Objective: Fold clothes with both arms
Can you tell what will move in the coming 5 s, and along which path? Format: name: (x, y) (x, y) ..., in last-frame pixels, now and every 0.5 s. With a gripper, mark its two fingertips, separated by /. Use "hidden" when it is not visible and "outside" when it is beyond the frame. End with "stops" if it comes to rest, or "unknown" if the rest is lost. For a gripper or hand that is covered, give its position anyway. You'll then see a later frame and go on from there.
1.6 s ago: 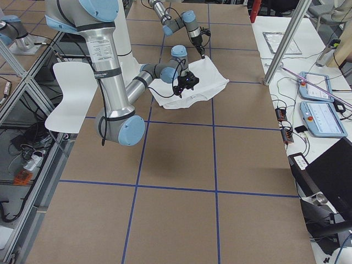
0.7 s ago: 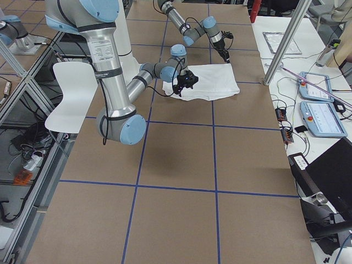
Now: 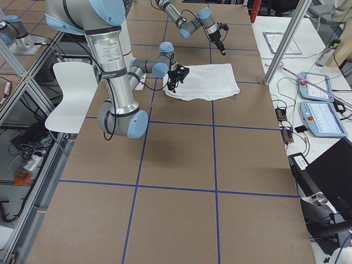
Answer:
robot's left gripper: (224, 55)/(225, 56) (223, 53)/(224, 54) (222, 53)/(223, 54) (222, 53)/(223, 54) (222, 53)/(223, 54) (222, 53)/(223, 54) (222, 53)/(223, 54) (222, 53)/(223, 54) (222, 53)/(223, 54) (222, 52)/(223, 54) (217, 50)/(218, 51)
robot's right gripper: (182, 84)/(175, 93) (172, 83)/(171, 91) (168, 85)/(170, 93) (168, 90)/(170, 97) (167, 93)/(169, 101) (170, 85)/(166, 93) (173, 85)/(163, 92) (172, 87)/(162, 92) (173, 90)/(166, 94) (170, 91)/(169, 92) (168, 91)/(168, 91)

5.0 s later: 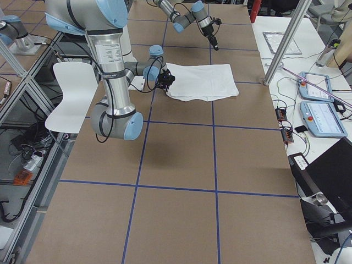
white garment: (201, 82) (199, 83) (198, 83) (197, 84) (197, 84) (197, 84) (197, 84) (197, 84) (192, 83) (192, 83) (196, 84)
robot's left gripper: (216, 50)/(217, 51) (191, 48)/(192, 48) (172, 57)/(174, 58) (165, 64)/(167, 65) (164, 64)/(166, 65) (162, 64)/(165, 66) (161, 66)/(163, 67) (162, 65)/(163, 65) (157, 61)/(157, 61) (159, 54)/(159, 54) (183, 56)/(183, 56)
robot's right gripper: (168, 91)/(167, 91) (165, 92)/(164, 92) (164, 92)/(163, 92) (164, 92)/(163, 92) (164, 92)/(163, 92) (164, 91)/(163, 92) (164, 91)/(163, 92) (164, 91)/(163, 91) (160, 88)/(159, 88) (162, 80)/(161, 81) (181, 80)/(180, 81)

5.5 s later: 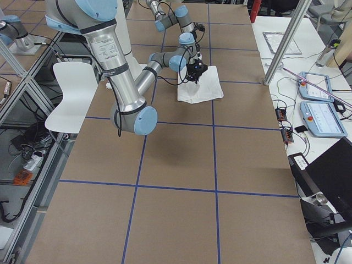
white garment: (200, 84) (204, 85) (208, 86) (212, 86) stops
robot's left gripper: (199, 57)/(199, 57) (209, 61)/(209, 61) (216, 62)/(217, 63) (224, 58)/(225, 59) (221, 56)/(222, 57) (220, 43)/(220, 45) (219, 23)/(218, 25) (215, 4)/(213, 6) outside outside outside
robot's right gripper: (197, 83)/(196, 83) (211, 86)/(210, 86) (225, 87)/(224, 87) (239, 86)/(234, 91) (244, 90)/(237, 99) (239, 112)/(235, 124) (233, 143)/(233, 159) (221, 164)/(222, 182) (209, 170)/(211, 189) (200, 175)/(202, 194) (196, 172)/(199, 191)

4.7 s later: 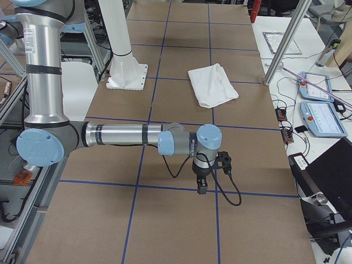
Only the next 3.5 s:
robot's right gripper: (197, 173)/(200, 192) (196, 173)/(198, 191) (196, 169)/(199, 187) (193, 170)/(195, 189) (190, 166)/(192, 185) stops

